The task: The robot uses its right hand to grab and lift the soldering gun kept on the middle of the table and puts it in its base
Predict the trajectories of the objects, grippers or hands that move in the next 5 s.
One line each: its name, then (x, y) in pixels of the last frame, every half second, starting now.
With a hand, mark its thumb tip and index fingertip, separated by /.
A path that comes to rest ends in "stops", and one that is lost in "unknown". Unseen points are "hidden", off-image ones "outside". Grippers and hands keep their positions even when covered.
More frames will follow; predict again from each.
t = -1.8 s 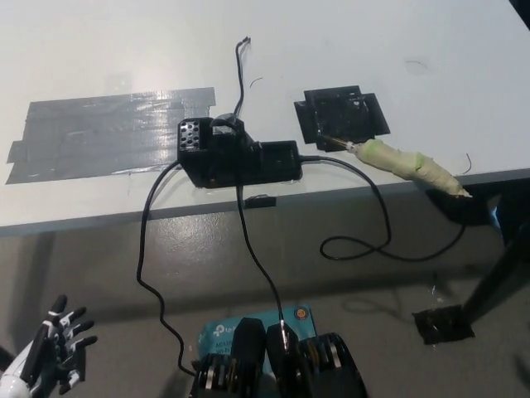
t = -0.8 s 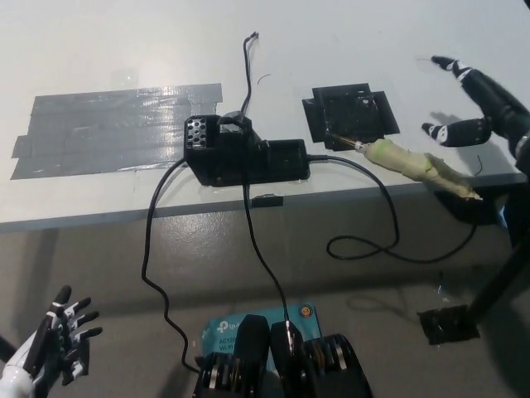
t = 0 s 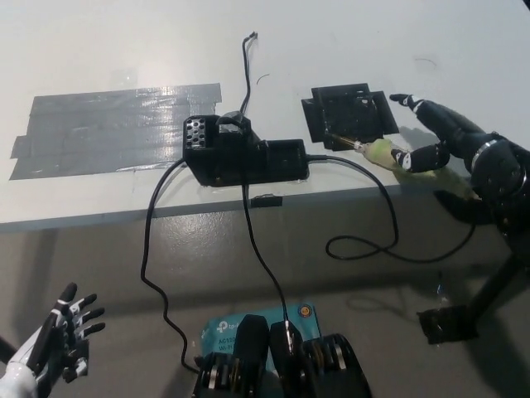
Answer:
soldering iron with tape-wrapped handle: (411, 163) (411, 163) (411, 163) (410, 163) (405, 162) (413, 146) (414, 145) (416, 150) (407, 142) (412, 125) (370, 101)
left robot hand: (67, 381)/(74, 284) (73, 380)/(81, 285) (76, 381)/(84, 284) (79, 376)/(87, 281) (89, 368)/(96, 273) (102, 363)/(115, 269) (108, 360)/(123, 267) (109, 366)/(124, 274) (105, 376)/(121, 283) (102, 379)/(118, 286) (101, 380)/(119, 287)
right robot hand: (392, 152)/(390, 97) (386, 161)/(387, 114) (387, 168)/(392, 124) (403, 174)/(400, 132) (399, 171)/(393, 135) (407, 153)/(406, 125) (409, 150)/(408, 124) (412, 153)/(411, 128) (402, 147)/(402, 124) (411, 132)/(407, 108) (373, 110)/(362, 82)

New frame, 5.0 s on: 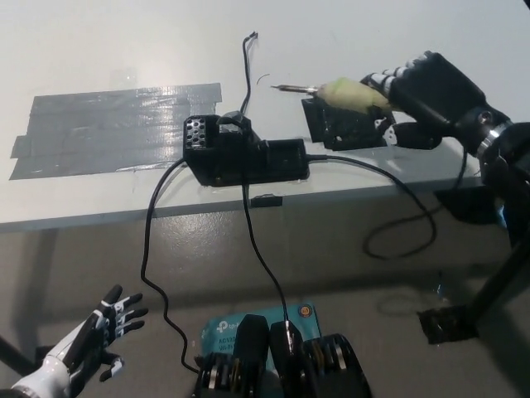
soldering iron with tape-wrapped handle: (370, 101) (353, 99) (346, 109) (342, 105) (335, 102) (334, 102) (339, 71) (346, 82) (345, 107) (341, 114) (338, 114)
left robot hand: (101, 380)/(119, 287) (102, 380)/(120, 287) (103, 378)/(122, 286) (104, 376)/(123, 285) (108, 374)/(127, 283) (111, 371)/(132, 279) stops
right robot hand: (373, 110)/(362, 82) (355, 109)/(339, 82) (347, 121)/(330, 94) (344, 118)/(325, 90) (337, 115)/(316, 88) (337, 114)/(315, 88) (343, 84)/(324, 54) (352, 94)/(335, 65) (350, 121)/(332, 94) (344, 128)/(325, 101) (341, 128)/(322, 100)

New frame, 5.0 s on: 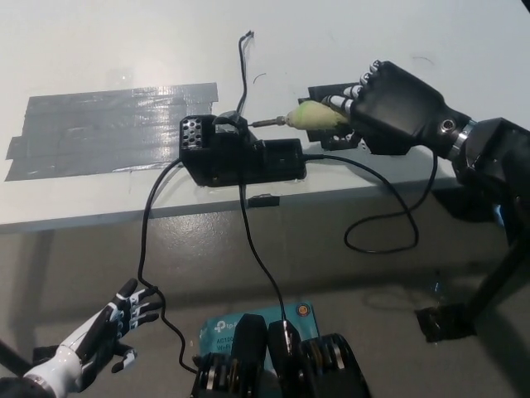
soldering iron with tape-wrapped handle: (338, 114) (339, 92) (346, 82) (341, 100) (335, 97) (331, 93) (338, 108) (338, 116) (329, 114) (323, 119) (311, 118)
left robot hand: (113, 371)/(135, 280) (113, 371)/(135, 281) (113, 371)/(135, 281) (113, 371)/(135, 280) (113, 371)/(135, 280) (113, 371)/(135, 280) (113, 370)/(136, 280) (115, 367)/(139, 277) (117, 366)/(139, 276) (118, 366)/(142, 276) (123, 364)/(148, 275)
right robot hand: (341, 128)/(322, 100) (342, 105)/(324, 76) (349, 95)/(331, 65) (344, 114)/(326, 84) (340, 111)/(320, 81) (337, 107)/(316, 77) (342, 122)/(323, 94) (342, 130)/(323, 102) (333, 128)/(313, 99) (328, 133)/(306, 105) (316, 130)/(294, 104)

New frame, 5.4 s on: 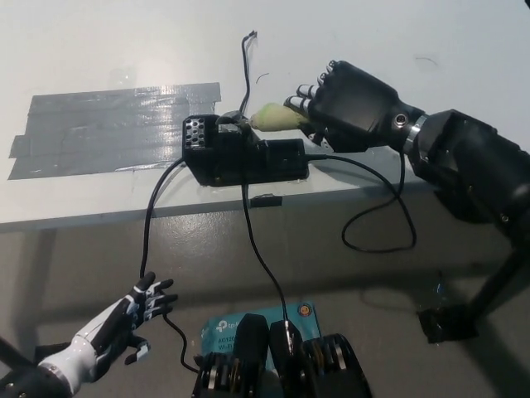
soldering iron with tape-wrapped handle: (301, 116) (291, 114) (288, 109) (283, 107) (282, 106) (283, 106) (288, 106) (294, 105) (286, 106) (285, 107) (291, 106)
left robot hand: (126, 362)/(152, 274) (139, 361)/(170, 273) (142, 357)/(176, 272) (144, 365)/(179, 279) (144, 371)/(178, 284) (143, 379)/(177, 293) (138, 392)/(172, 306) (133, 396)/(165, 318) (121, 396)/(151, 324) (104, 396)/(131, 325) (89, 396)/(113, 323)
right robot hand: (306, 128)/(285, 103) (294, 126)/(274, 102) (291, 120)/(269, 98) (282, 119)/(259, 97) (280, 119)/(244, 90) (276, 137)/(235, 96) (263, 166)/(228, 112) (343, 220)/(313, 154) outside outside outside

